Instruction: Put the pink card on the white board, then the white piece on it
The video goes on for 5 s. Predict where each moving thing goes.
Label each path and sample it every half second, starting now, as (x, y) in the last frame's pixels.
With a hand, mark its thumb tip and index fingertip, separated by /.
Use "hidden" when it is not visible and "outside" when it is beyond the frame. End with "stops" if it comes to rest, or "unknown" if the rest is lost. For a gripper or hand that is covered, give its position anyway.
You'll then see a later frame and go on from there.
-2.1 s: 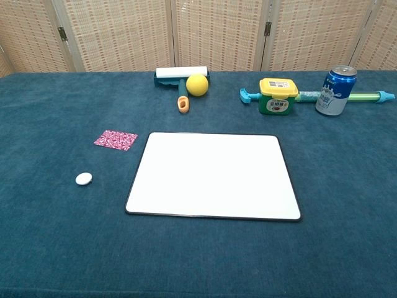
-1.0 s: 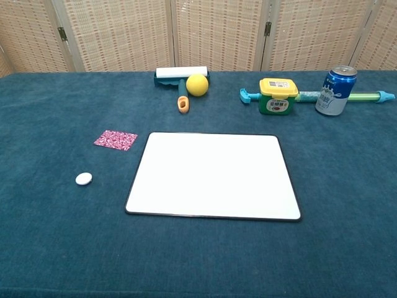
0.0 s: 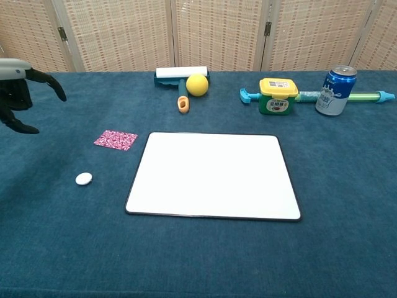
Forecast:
pink patterned card: (116, 140) (116, 140) (116, 140) (116, 140) (116, 140) (116, 140) (116, 140) (116, 140) (115, 141) (116, 138) (129, 137)
left robot hand: (38, 132)/(65, 100) (79, 143)/(101, 117) (99, 146)/(119, 124) (108, 148)/(127, 128) (104, 148)/(122, 129) (106, 149)/(123, 131) (107, 147)/(123, 130) (109, 149)/(123, 132) (108, 148)/(122, 132) (107, 145)/(121, 128) (119, 144)/(133, 126)

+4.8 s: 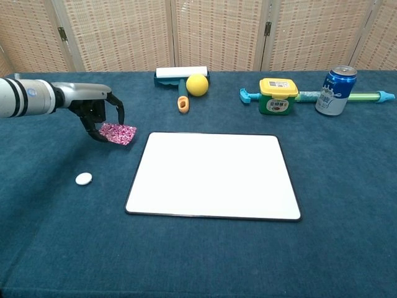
pink patterned card: (117, 133) (147, 141) (186, 160) (195, 165) stops
left robot hand: (107, 141)/(122, 124) (138, 149)/(151, 130) (180, 169)/(191, 147) (187, 170)/(202, 141) (140, 176)/(155, 147) (98, 181)/(109, 157) (84, 182)/(94, 161) (78, 184)/(87, 165) (79, 187)/(87, 168) (82, 188)/(85, 172) (86, 187)/(89, 172)

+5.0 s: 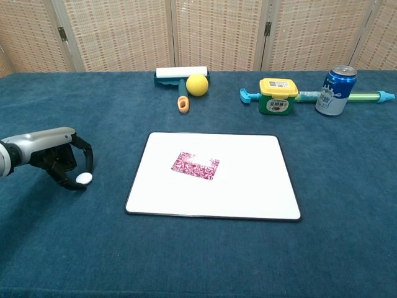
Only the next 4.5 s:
round white piece: (84, 179) (84, 181) (89, 173) (134, 154) (171, 155) (191, 160) (200, 161) (197, 160) stops
left robot hand: (86, 187)/(89, 172) (87, 190)/(88, 174) (91, 181)/(92, 165) (135, 163)/(137, 147) (172, 162)/(174, 147) (192, 168)/(194, 154) (202, 169)/(203, 155) (198, 167)/(200, 154) (195, 167)/(207, 146) (85, 137)/(112, 86)

